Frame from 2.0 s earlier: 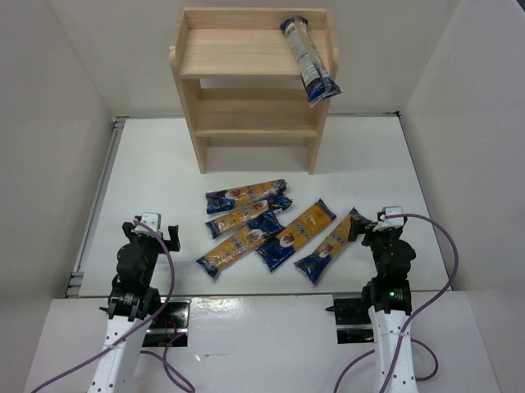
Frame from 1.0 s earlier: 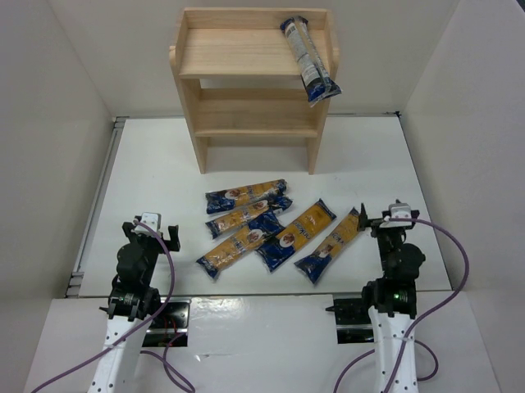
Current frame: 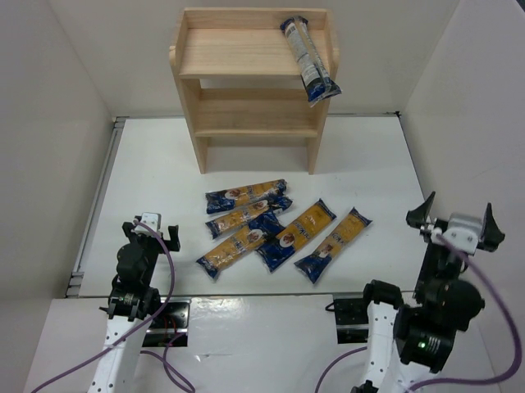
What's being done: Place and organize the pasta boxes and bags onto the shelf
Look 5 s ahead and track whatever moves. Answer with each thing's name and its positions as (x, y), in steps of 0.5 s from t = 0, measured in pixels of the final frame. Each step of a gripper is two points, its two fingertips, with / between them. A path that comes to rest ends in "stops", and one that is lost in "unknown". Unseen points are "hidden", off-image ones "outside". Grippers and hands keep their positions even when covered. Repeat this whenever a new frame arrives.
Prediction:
blue and yellow spaghetti bag: (245, 195) (245, 195) (245, 195) (245, 195) (245, 195) (245, 195) (246, 194) (246, 190) (240, 191) (225, 171) (217, 160)
robot's left gripper: (148, 222)/(177, 225) (117, 189)/(153, 193) (130, 147)/(162, 154) (163, 177)/(186, 189) (210, 181)/(225, 200) (223, 190)/(231, 211) (229, 185)/(235, 205) (238, 187)/(240, 198) (238, 190)/(240, 196) (218, 173)/(222, 178) (206, 166)/(211, 172)
robot's right gripper: (437, 191)/(490, 201) (400, 178)/(441, 179) (374, 178)/(405, 174) (375, 185)/(404, 185) (376, 187)/(404, 186) (375, 187)/(403, 186) (376, 188)/(404, 186) (376, 189)/(404, 187) (376, 189)/(403, 187) (376, 190)/(404, 186) (370, 190)/(398, 185)

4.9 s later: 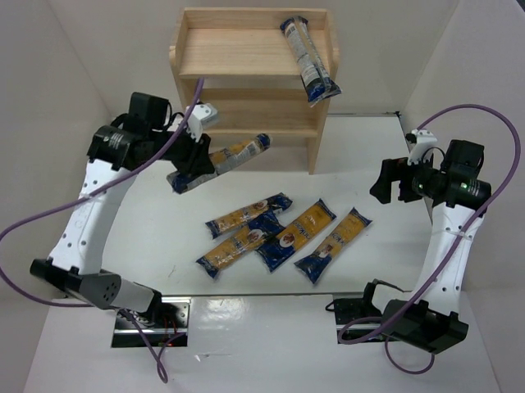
blue and yellow spaghetti bag: (219, 163) (209, 147) (213, 114) (206, 84) (198, 59) (197, 57) (197, 54) (197, 54) (195, 59) (194, 62) (194, 63)
robot's left gripper: (209, 164)/(214, 170) (198, 148)/(203, 154) (201, 117)/(207, 123) (201, 88)/(208, 91) (189, 65)/(198, 67) (189, 58)/(198, 59) (189, 58)/(199, 58) (188, 59)/(198, 59) (185, 63)/(197, 64) (182, 57)/(196, 58) (175, 49)/(199, 50)
robot's right gripper: (371, 190)/(399, 185) (370, 191)/(398, 185) (372, 192)/(401, 187) (373, 200)/(403, 194) (375, 200)/(406, 195) (377, 199)/(409, 194) stops

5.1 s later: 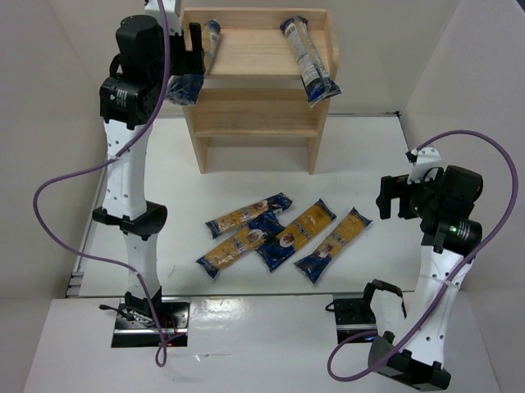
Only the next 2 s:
robot's left gripper: (168, 47)/(202, 51) (125, 88)/(164, 98) (138, 194)/(169, 201) (124, 192)/(158, 195) (131, 192)/(163, 195)
robot's right gripper: (378, 200)/(411, 194) (374, 193)/(405, 188) (370, 197)/(404, 193) (349, 215)/(378, 209) (344, 219)/(373, 210)

